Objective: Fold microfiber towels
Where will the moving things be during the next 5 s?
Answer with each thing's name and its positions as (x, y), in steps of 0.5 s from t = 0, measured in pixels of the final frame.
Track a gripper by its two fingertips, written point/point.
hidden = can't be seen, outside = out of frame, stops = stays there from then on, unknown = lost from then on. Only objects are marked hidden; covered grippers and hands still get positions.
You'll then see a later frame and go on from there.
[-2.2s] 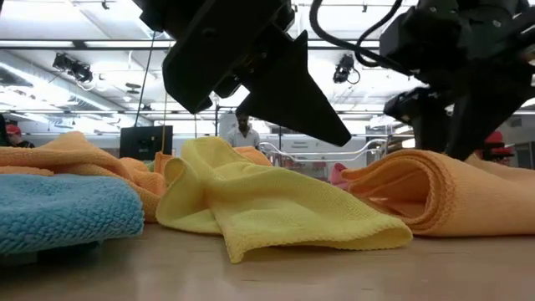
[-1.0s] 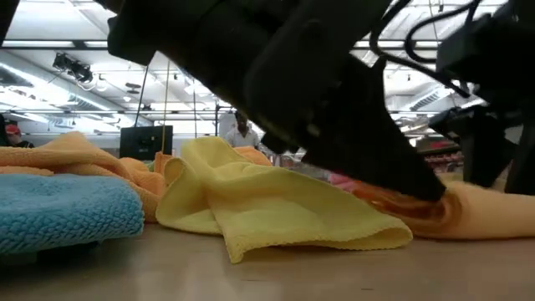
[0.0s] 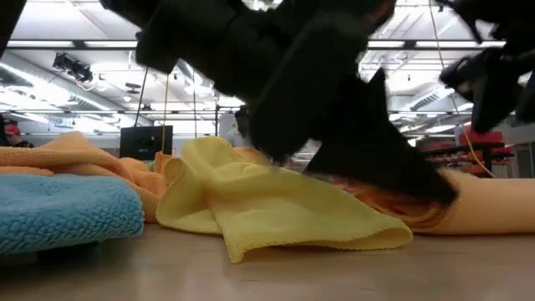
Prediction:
orange microfiber towel: (461, 203) (467, 205) (468, 204) (467, 203) (458, 200) (442, 195) (432, 165) (435, 157) (445, 137) (451, 125) (448, 116)
robot's left gripper: (426, 176)/(455, 197) (407, 196)/(421, 230) (402, 203)/(417, 231) (400, 205)/(417, 229) (397, 206)/(417, 225) (398, 206)/(418, 223) (392, 120)/(428, 116) (393, 116)/(457, 86) (390, 109)/(452, 82) (393, 101)/(453, 69) (404, 104)/(445, 85)
robot's right gripper: (523, 121)/(478, 132) (523, 126)/(469, 129) outside/(455, 167) outside/(460, 183) (487, 218)/(423, 167) (448, 204)/(424, 185) (445, 154)/(437, 150) (449, 144)/(442, 142) (450, 112)/(444, 112) (468, 100)/(462, 103) (462, 89)/(457, 93)

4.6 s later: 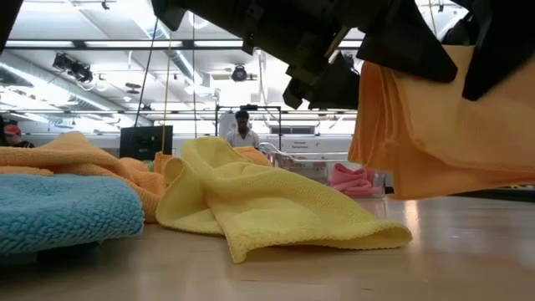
orange microfiber towel: (451, 124) (447, 114) (451, 118) (372, 124) (341, 112) (310, 101) (310, 132) (310, 145) (309, 140) (316, 114) (331, 93)
robot's left gripper: (396, 103)/(456, 71) (403, 107)/(439, 92) (416, 121)/(418, 119) (337, 119)/(338, 118) (310, 110)/(311, 109) (295, 98)/(296, 97) (308, 121)/(309, 119) (299, 133)/(301, 130) (296, 140)/(298, 139) (304, 102)/(305, 101) (318, 84)/(320, 82)
robot's right gripper: (468, 100)/(463, 103) (462, 87)/(457, 91) (500, 73)/(472, 86) (504, 83)/(476, 91) (467, 126)/(455, 125) (455, 129)/(447, 127) (446, 121)/(440, 120) (443, 122)/(437, 120) (443, 121)/(437, 120) (424, 112)/(420, 110) (395, 43)/(385, 47)

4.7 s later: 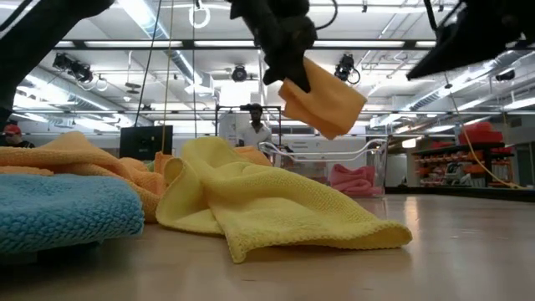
orange microfiber towel: (322, 99) (337, 89) (353, 79) (352, 79) (358, 74) (424, 80) (445, 94) (475, 99) (441, 86) (408, 74) (400, 60)
robot's left gripper: (309, 91)/(309, 90) (324, 78)/(325, 77) (332, 67)/(332, 66) (330, 67)/(331, 65) (331, 63)/(332, 54) (311, 45)/(311, 27) (345, 41)/(343, 24) (344, 136)/(345, 133) (406, 64)/(408, 61) (404, 27)/(418, 19) (387, 37)/(407, 30)
robot's right gripper: (412, 77)/(407, 78) (379, 41)/(371, 47) (357, 69)/(348, 74) (364, 86)/(353, 91) (374, 82)/(372, 83) (442, 69)/(439, 72) (459, 81)/(457, 84) (493, 89)/(491, 91) (454, 79)/(452, 81) (415, 65)/(414, 67) (400, 42)/(398, 45)

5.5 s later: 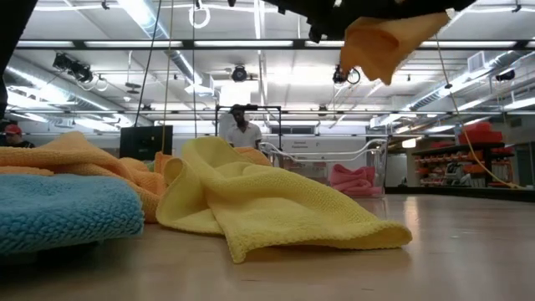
orange microfiber towel: (393, 40) (390, 34) (387, 28) (380, 36) (369, 55) (367, 61) (372, 44) (379, 43) (391, 102) (407, 130) (422, 157)
robot's left gripper: (384, 28)/(403, 10) (383, 35)/(399, 20) (384, 36)/(397, 23) (386, 36)/(394, 28) (381, 48)/(383, 46) (362, 78)/(362, 77) (369, 47)/(366, 45) (378, 67)/(377, 57) (386, 109)/(389, 101) (394, 113)/(398, 106) (416, 168)/(426, 157)
robot's right gripper: (390, 18)/(389, 20) (382, 2)/(381, 3) outside outside outside/(385, 11) (410, 20)/(397, 31) (419, 13)/(399, 29) (443, 21)/(415, 40) (413, 43)/(393, 70) (413, 69)/(389, 97) (459, 143)/(439, 164)

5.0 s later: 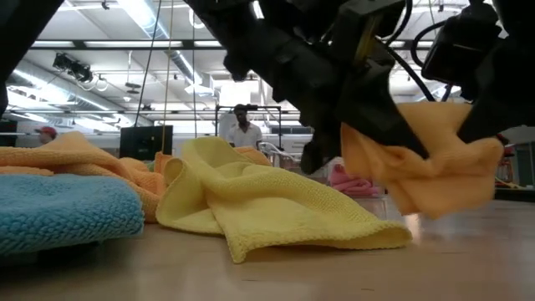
orange microfiber towel: (422, 157) (426, 170) (416, 178) (393, 175) (398, 172) (411, 169) (410, 174) (412, 177) stops
robot's left gripper: (416, 168)/(426, 157) (424, 190)/(442, 169) (380, 183)/(400, 158) (381, 132)/(389, 118) (370, 154)/(380, 155) (387, 156)/(396, 158) (390, 146)/(413, 153) (382, 174)/(404, 184) (387, 178)/(407, 185) stops
robot's right gripper: (459, 143)/(439, 164) (462, 153)/(445, 176) (449, 173)/(438, 190) (418, 167)/(412, 183) (408, 132)/(404, 149) (424, 146)/(423, 160) (418, 152)/(419, 165) (423, 144)/(425, 163) (451, 104)/(430, 120) (466, 164)/(423, 148) (426, 181)/(390, 149)

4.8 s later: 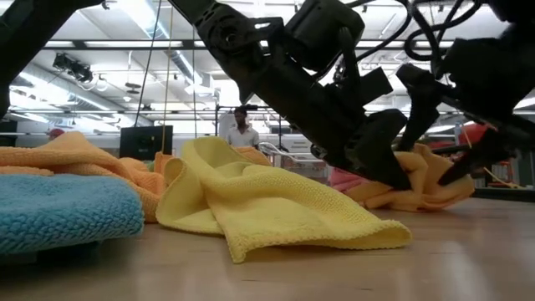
orange microfiber towel: (413, 181) (414, 181) (415, 181) (422, 175) (429, 170) (436, 161) (443, 140) (463, 128) (504, 131) (498, 163) (487, 161)
robot's left gripper: (390, 180)/(407, 184) (389, 180)/(406, 183) (387, 171)/(401, 174) (382, 144)/(401, 145) (383, 146)/(410, 144) (388, 158)/(397, 158) (410, 124)/(411, 123) (421, 82)/(422, 79) (487, 99)/(490, 94) (467, 134)/(471, 130) (472, 125)/(475, 121)
robot's right gripper: (440, 185)/(399, 155) (417, 172)/(386, 143) (406, 167)/(397, 160) (397, 129)/(393, 126) (397, 122)/(394, 120) (402, 125)/(399, 124) (418, 75)/(404, 84) (453, 27)/(431, 51) (460, 23)/(440, 49) (460, 28)/(442, 54) (483, 75)/(457, 91)

